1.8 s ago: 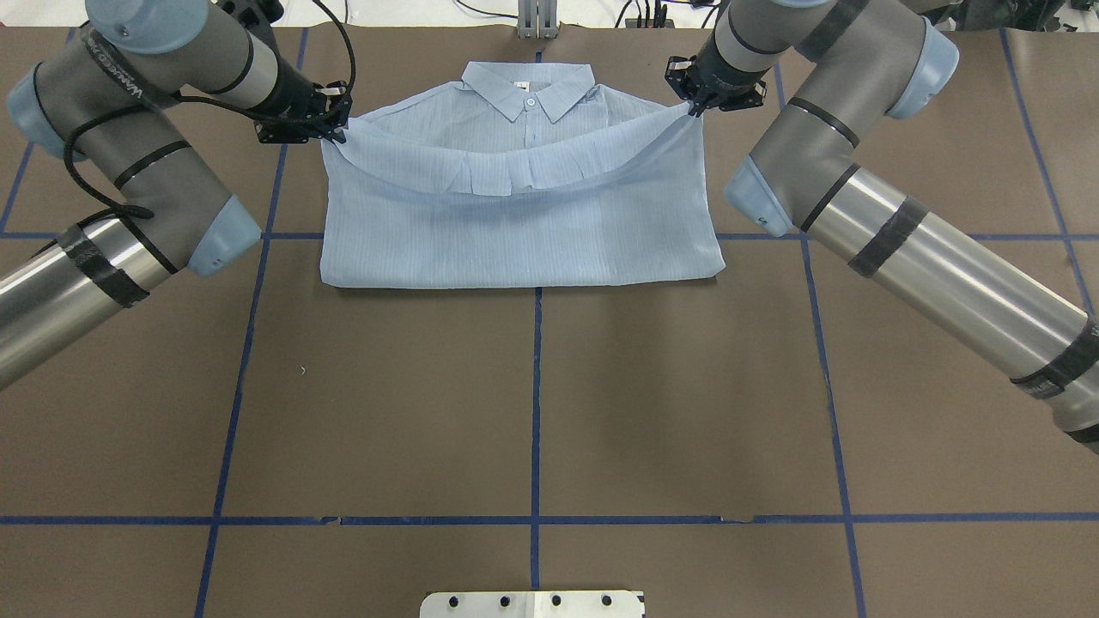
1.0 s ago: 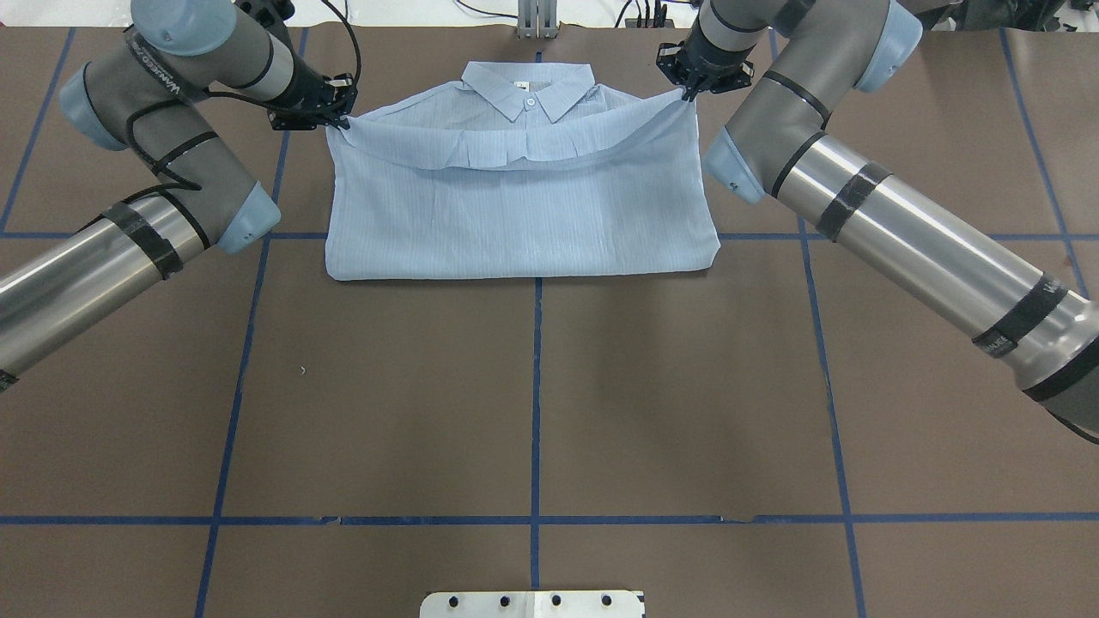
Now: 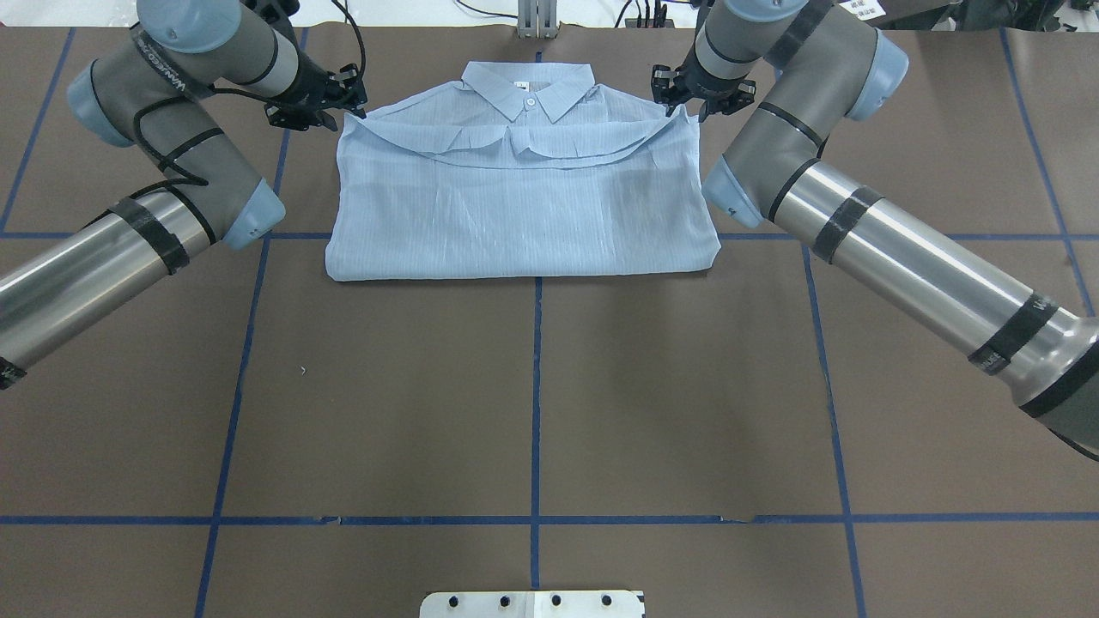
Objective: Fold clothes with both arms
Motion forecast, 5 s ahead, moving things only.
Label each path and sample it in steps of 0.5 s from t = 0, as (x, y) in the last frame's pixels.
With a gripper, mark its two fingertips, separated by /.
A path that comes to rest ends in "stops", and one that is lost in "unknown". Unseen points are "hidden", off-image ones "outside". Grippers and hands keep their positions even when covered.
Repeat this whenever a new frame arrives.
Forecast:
light blue collared shirt: (522, 184) (522, 184) (522, 184) (522, 184) (522, 184) (527, 187) (569, 219) (649, 321) (687, 401) (689, 407) (690, 413)
robot's left gripper: (339, 124)/(360, 115) (311, 119)/(363, 95) (306, 118)/(358, 94) (303, 120)/(356, 96) (300, 119)/(352, 95) (297, 115)/(349, 90) (289, 116)/(342, 91) (285, 119)/(337, 93) (290, 121)/(342, 95) (326, 152)/(379, 128) (403, 270)/(458, 240)
robot's right gripper: (670, 111)/(697, 115) (666, 168)/(721, 175) (677, 218)/(733, 223) (677, 235)/(729, 239) (681, 249)/(710, 251) (696, 248)/(696, 248) (773, 313)/(774, 313) (798, 484)/(798, 484) outside (699, 512)/(744, 493) (715, 371)/(776, 360)

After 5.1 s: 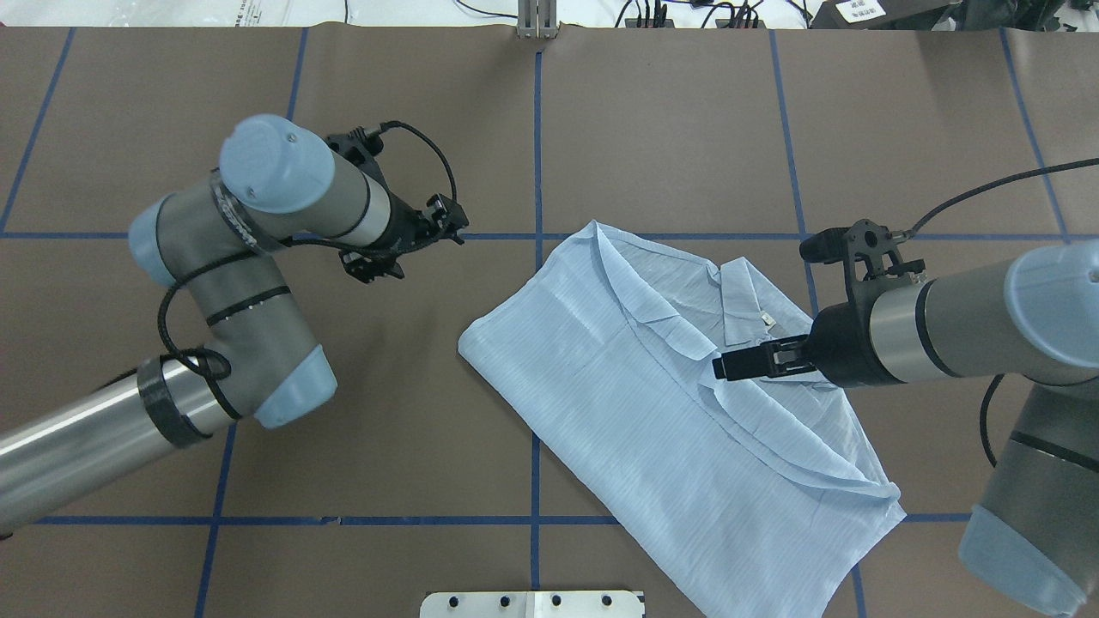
light blue collared shirt: (690, 414) (690, 414) (690, 414) (690, 414) (690, 414) (690, 414) (687, 411) (646, 381) (606, 352) (569, 310) (556, 290)
robot's left gripper: (413, 290)/(468, 260) (446, 381)/(499, 353) (442, 371)/(492, 345) (451, 355)/(500, 329) (459, 352)/(502, 329) (465, 351)/(499, 333) (486, 345)/(491, 342) (451, 282)/(451, 282) (437, 199)/(438, 199) (447, 129)/(447, 129) (441, 109)/(446, 107)
robot's right gripper: (719, 360)/(781, 350) (724, 333)/(785, 326) (720, 328)/(781, 321) (721, 327)/(782, 321) (722, 326)/(783, 320) (723, 325)/(784, 319) (723, 323)/(784, 317) (724, 323)/(785, 317) stops

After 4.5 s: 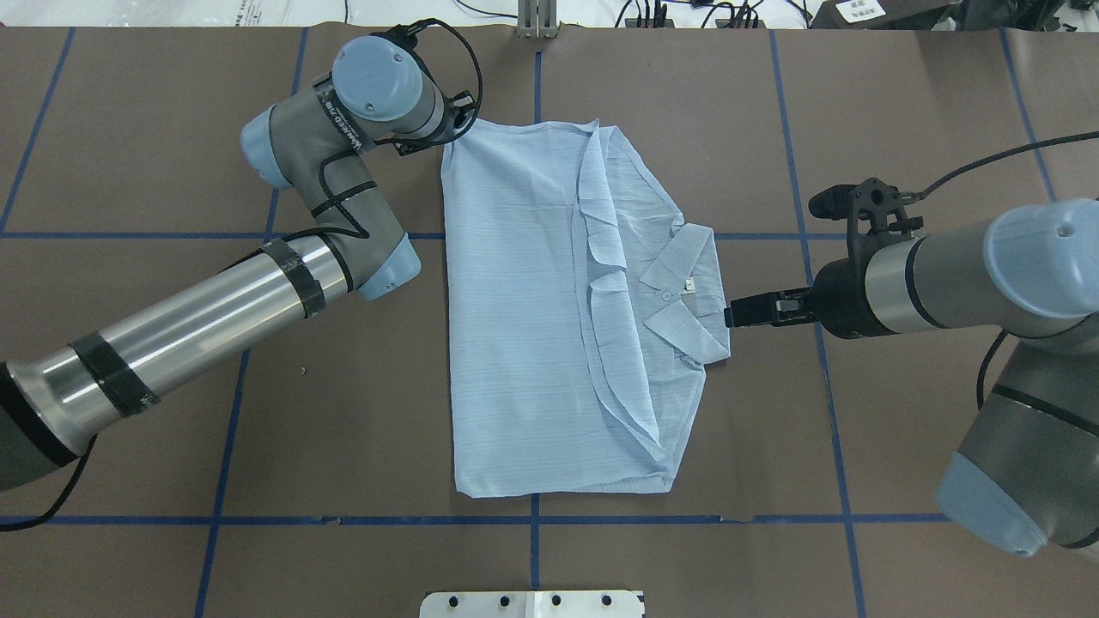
light blue collared shirt: (568, 309) (556, 290) stops
robot's left gripper: (447, 128)/(447, 128) (441, 109)/(446, 106) (393, 105)/(435, 85) (308, 143)/(367, 124) (290, 165)/(351, 145) (292, 167)/(353, 148) (296, 168)/(357, 148) (304, 171)/(365, 151) (314, 179)/(374, 159) (322, 192)/(382, 171) (372, 327)/(431, 296)
robot's right gripper: (728, 317)/(789, 312) (725, 314)/(786, 309) (682, 310)/(743, 304) (610, 338)/(674, 326) (573, 389)/(636, 371) (580, 400)/(641, 379) (596, 394)/(655, 371) (648, 376)/(706, 351) (757, 373)/(816, 345) (730, 345)/(791, 316) (705, 354)/(767, 332)

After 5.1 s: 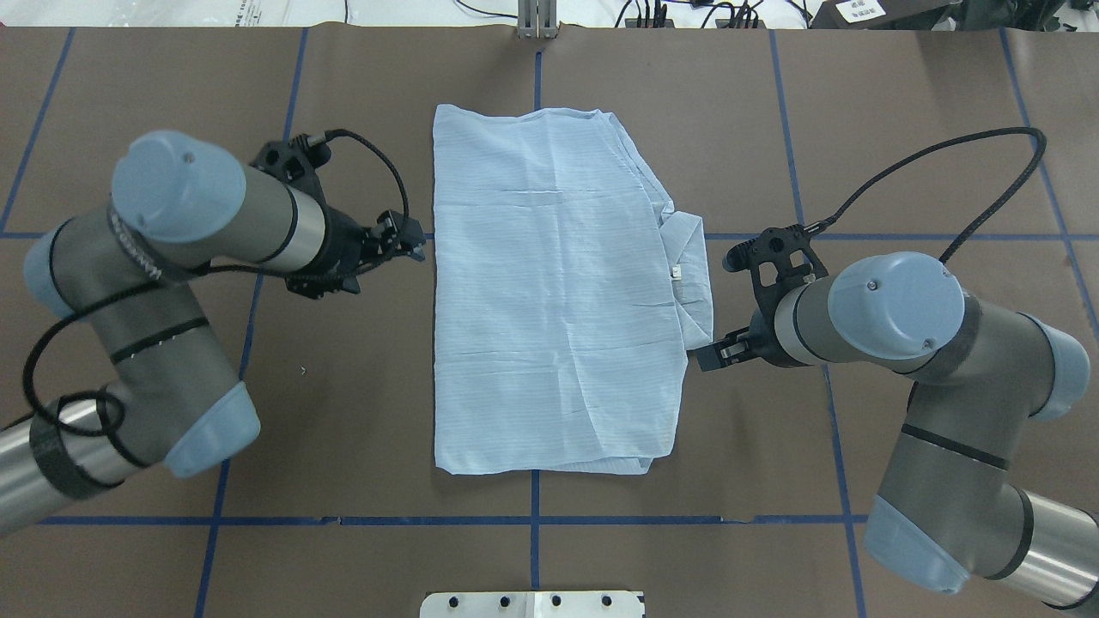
robot's left gripper: (378, 351)/(438, 319) (411, 461)/(469, 427) (424, 465)/(476, 435) (433, 467)/(475, 444) (449, 459)/(463, 451) (460, 452)/(460, 452) (459, 447)/(460, 447) stops
robot's right gripper: (702, 355)/(764, 335) (688, 361)/(751, 348) (685, 362)/(749, 349) (685, 362)/(749, 349) (685, 361)/(749, 348) (663, 369)/(729, 368) (599, 406)/(666, 429) (583, 414)/(641, 453) (590, 431)/(647, 470) (591, 444)/(648, 482) (591, 444)/(647, 481)

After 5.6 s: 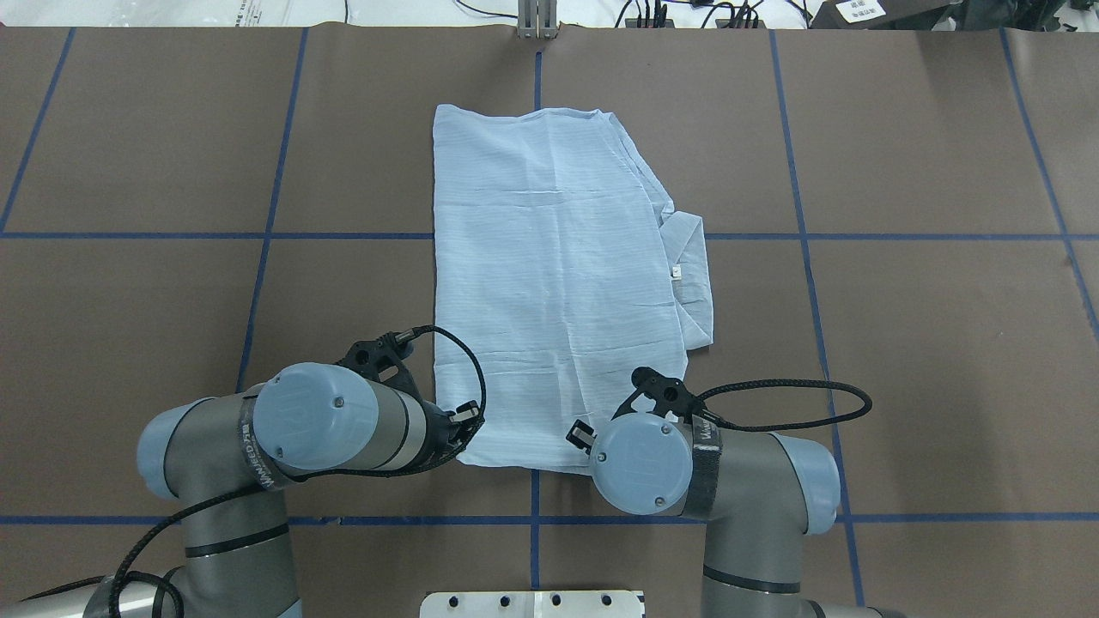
light blue collared shirt: (556, 290) (556, 290) (556, 291) (556, 311) (552, 362) (542, 394) (546, 370) (549, 347) (549, 340) stops
robot's left gripper: (458, 442)/(459, 442) (457, 441)/(458, 440) (457, 437)/(458, 436) (451, 449)/(452, 449) (416, 542)/(416, 541) (403, 566)/(404, 565) (409, 425)/(410, 424) (416, 303)/(417, 303) (429, 255)/(430, 254) stops
robot's right gripper: (598, 450)/(637, 475) (605, 457)/(614, 463) (599, 457)/(600, 458) (603, 470)/(605, 470) (593, 549)/(594, 550) (593, 535)/(594, 536) (594, 400)/(596, 400) (603, 303)/(604, 303) (590, 290)/(591, 291) stops

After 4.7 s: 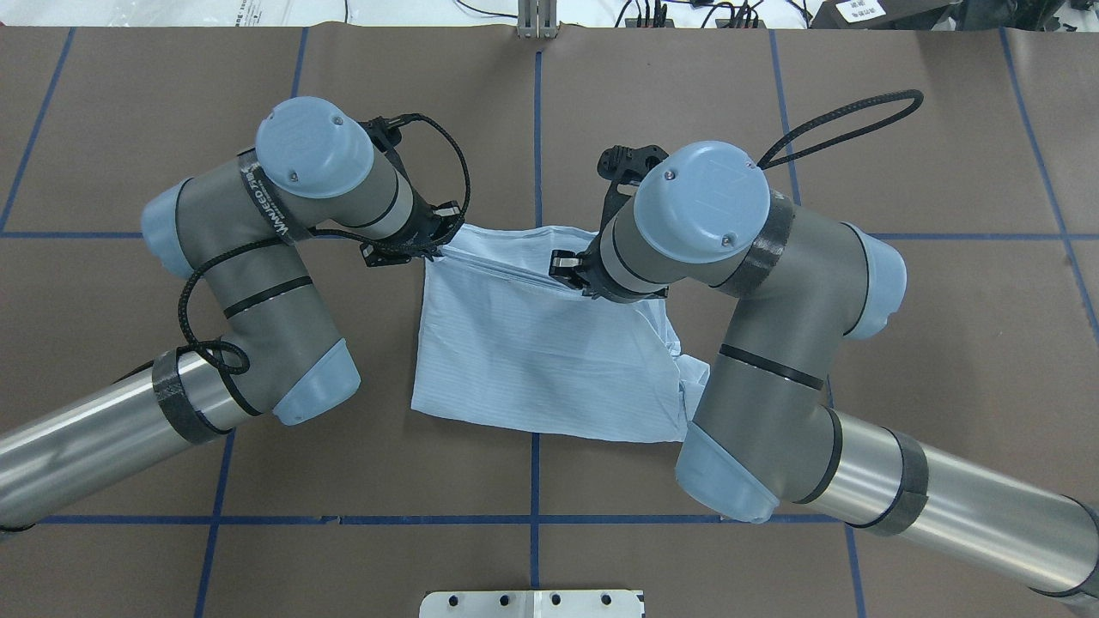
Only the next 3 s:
robot's left gripper: (434, 253)/(435, 253) (431, 253)/(432, 253) (431, 254)/(432, 253) (419, 259)/(444, 247) (399, 265)/(458, 237) stops
robot's right gripper: (590, 290)/(591, 291) (588, 290)/(594, 291) (580, 289)/(601, 292) (558, 282)/(627, 295) stops

